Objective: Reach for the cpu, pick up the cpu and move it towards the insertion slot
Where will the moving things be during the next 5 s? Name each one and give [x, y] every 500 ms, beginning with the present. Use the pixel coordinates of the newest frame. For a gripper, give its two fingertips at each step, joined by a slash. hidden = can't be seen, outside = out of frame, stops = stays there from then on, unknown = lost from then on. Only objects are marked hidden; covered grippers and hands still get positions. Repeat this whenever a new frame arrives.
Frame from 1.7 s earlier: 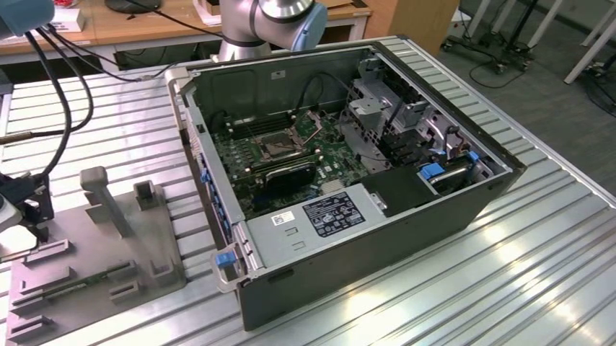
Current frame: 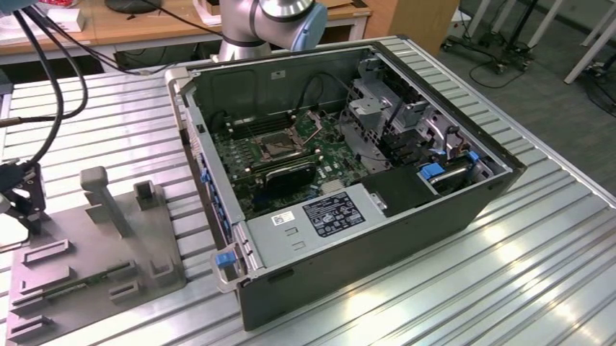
square silver CPU: [6, 236] [5, 235] [4, 233] [2, 231] [3, 230] [4, 230] [6, 229] [7, 228] [8, 227] [6, 224] [3, 222]
black two-finger gripper: [0, 247]/[37, 233] [0, 245]/[35, 231] [0, 244]/[34, 229] [0, 242]/[32, 228] [0, 241]/[33, 226] [0, 240]/[34, 226] [0, 239]/[35, 225] [0, 239]/[38, 224] [0, 238]/[39, 223] [0, 235]/[37, 221] [0, 233]/[34, 219]

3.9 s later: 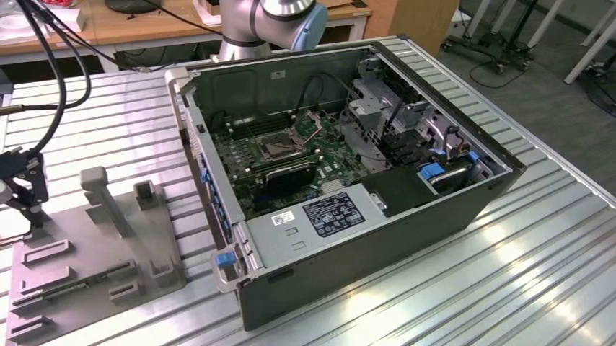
square silver CPU: [9, 228] [6, 225] [4, 222] [2, 220] [2, 219] [3, 218] [3, 217] [4, 215] [3, 214] stops
black two-finger gripper: [0, 238]/[39, 224] [0, 236]/[37, 222] [0, 234]/[35, 219] [0, 231]/[33, 217] [0, 230]/[33, 216] [0, 229]/[34, 215] [0, 228]/[34, 214] [0, 227]/[35, 213] [0, 225]/[34, 211] stops

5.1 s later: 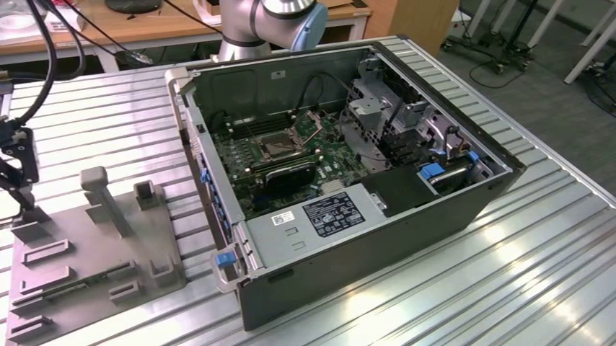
square silver CPU: [0, 210] [0, 207] [0, 206] [0, 204] [0, 203] [0, 202] [0, 201] stops
black two-finger gripper: [0, 221]/[31, 207] [0, 219]/[27, 205] [0, 217]/[25, 202] [0, 214]/[23, 200] [0, 213]/[23, 199] [0, 212]/[23, 198] [0, 211]/[22, 197] [0, 210]/[23, 196] [0, 209]/[27, 195] stops

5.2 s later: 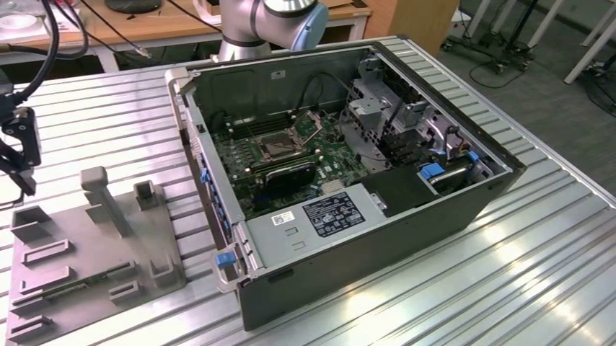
square silver CPU: [1, 196] [0, 194] [1, 193] [5, 191] [8, 190] [8, 187] [6, 185] [4, 182] [5, 180] [10, 179] [14, 178]
black two-finger gripper: [0, 207]/[31, 193] [0, 204]/[30, 191] [0, 203]/[31, 189] [0, 201]/[36, 188] [0, 200]/[39, 187] [0, 199]/[38, 185] [0, 196]/[37, 183] [0, 192]/[34, 179] [0, 189]/[35, 177] [0, 187]/[41, 175] [0, 186]/[46, 174]

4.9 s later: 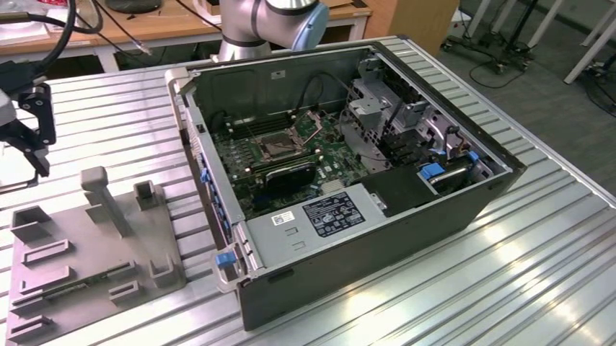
square silver CPU: [13, 178] [18, 177] [22, 176] [25, 176] [27, 175] [28, 175] [27, 174] [27, 173] [29, 172] [33, 171] [39, 168]
black two-finger gripper: [0, 186]/[45, 174] [0, 185]/[50, 173] [0, 185]/[54, 172] [1, 185]/[56, 172] [2, 185]/[59, 172] [4, 185]/[60, 172] [3, 183]/[60, 171] [2, 182]/[60, 170] [4, 182]/[61, 169] [7, 181]/[65, 168] [13, 179]/[71, 167]

